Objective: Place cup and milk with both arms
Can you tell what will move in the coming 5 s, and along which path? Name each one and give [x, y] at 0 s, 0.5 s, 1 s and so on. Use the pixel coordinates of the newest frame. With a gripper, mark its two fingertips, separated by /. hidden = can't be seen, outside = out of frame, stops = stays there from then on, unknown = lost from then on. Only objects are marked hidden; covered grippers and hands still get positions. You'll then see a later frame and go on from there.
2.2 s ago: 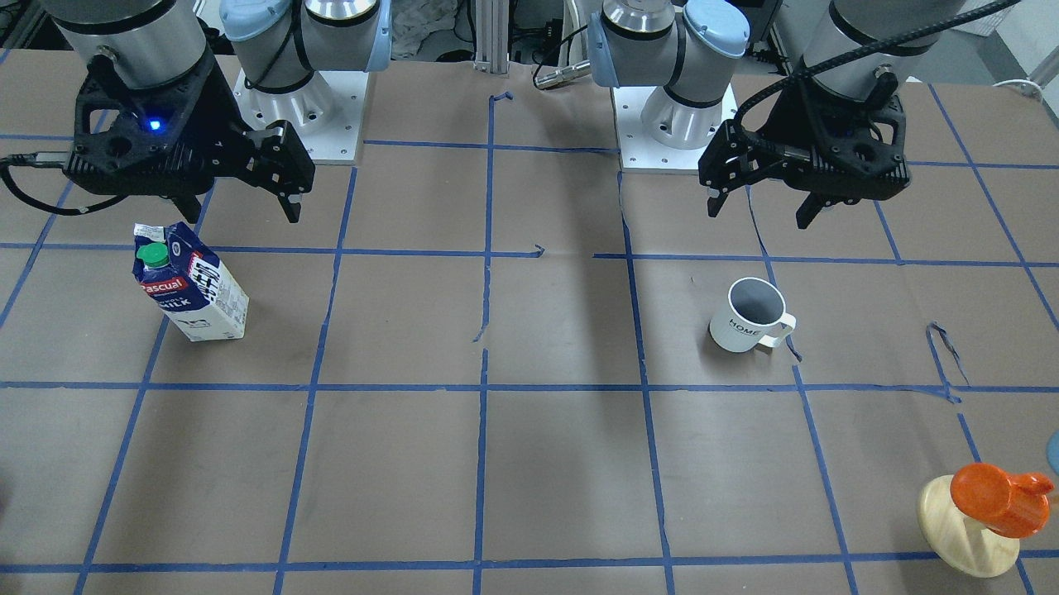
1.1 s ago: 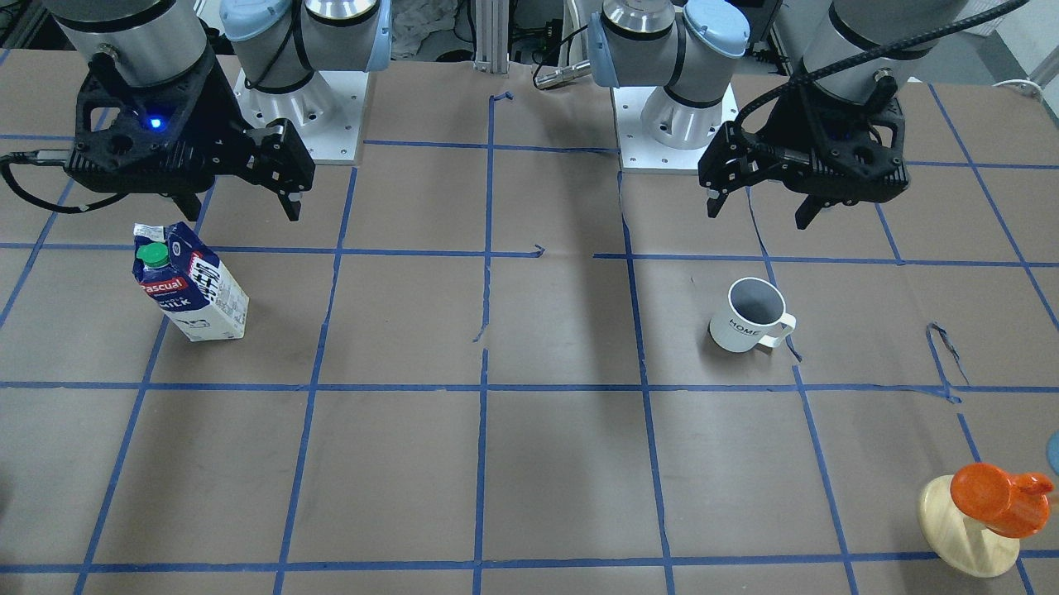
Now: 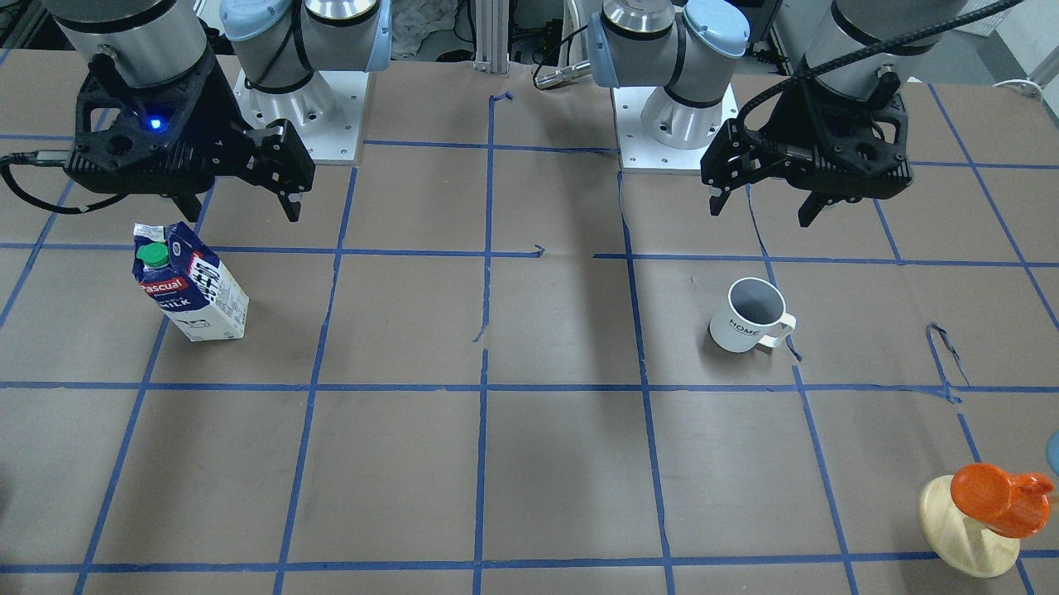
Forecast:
white mug: [751, 316] [751, 316] [751, 316] [751, 316] [751, 316] [751, 316] [751, 316] [751, 316] [754, 320] [764, 340] [733, 372]
robot's left gripper: [796, 221]/[716, 212] [799, 221]/[719, 212] [819, 229]/[742, 226] [850, 231]/[786, 244] [827, 255]/[773, 274] [812, 268]/[764, 291] [801, 275]/[757, 299] [793, 286]/[751, 310] [772, 302]/[764, 307] [779, 320]/[777, 322] [750, 347]/[748, 349]

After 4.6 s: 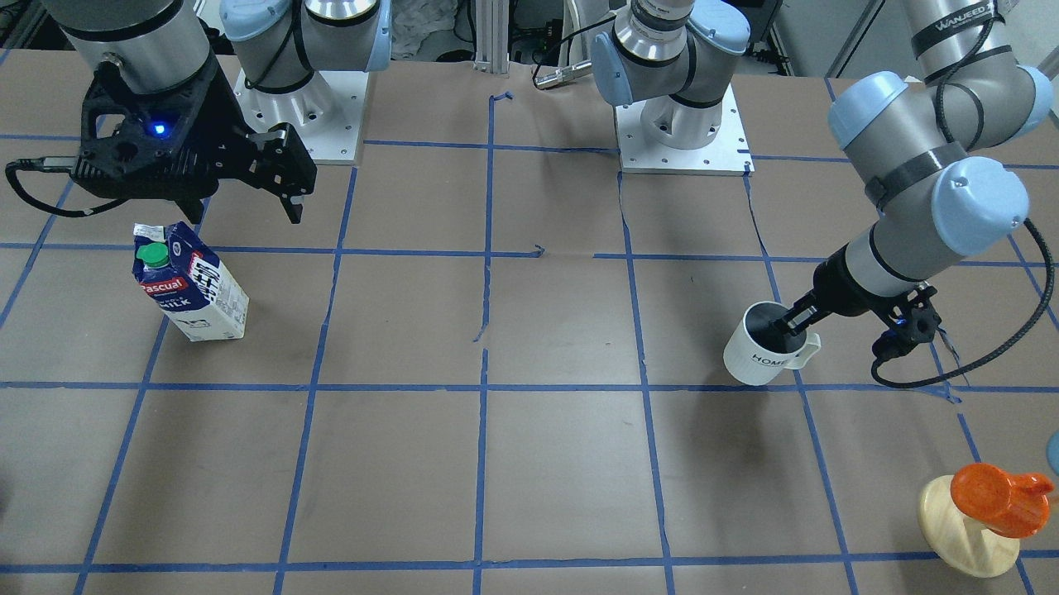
white mug: [766, 344] [720, 373] [641, 383] [561, 392] [510, 398] [503, 396] stops
robot's left gripper: [781, 324]/[779, 326] [739, 351]/[736, 353] [647, 367]/[645, 370] [563, 366]/[561, 369] [514, 368]/[512, 371] [506, 365]/[503, 368] [522, 351]/[493, 381] [619, 340]/[563, 374] [744, 311]/[671, 327] [790, 292]/[718, 303] [788, 257]/[717, 268]
robot's right gripper: [294, 217]/[204, 216] [294, 218]/[204, 218] [293, 218]/[203, 219] [294, 218]/[204, 219] [295, 219]/[205, 219] [295, 220]/[205, 222] [294, 220]/[203, 225] [250, 241]/[164, 247] [184, 258]/[108, 265] [187, 258]/[126, 262] [185, 264]/[150, 267]

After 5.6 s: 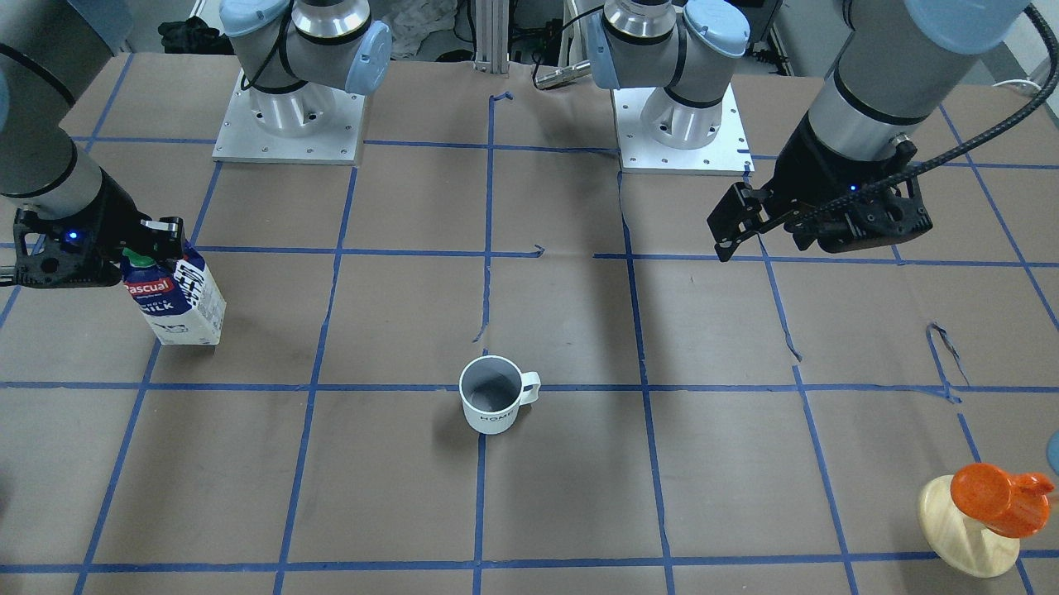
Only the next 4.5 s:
blue and white milk carton: [175, 293] [272, 341] [369, 389] [409, 392] [417, 387] stops
robot's right gripper: [174, 266]/[148, 267] [241, 318]/[214, 319] [372, 372]/[347, 375] [421, 363]/[397, 366] [436, 358]/[375, 364] [388, 308]/[308, 312] [333, 228]/[244, 232] [315, 193]/[227, 197] stops

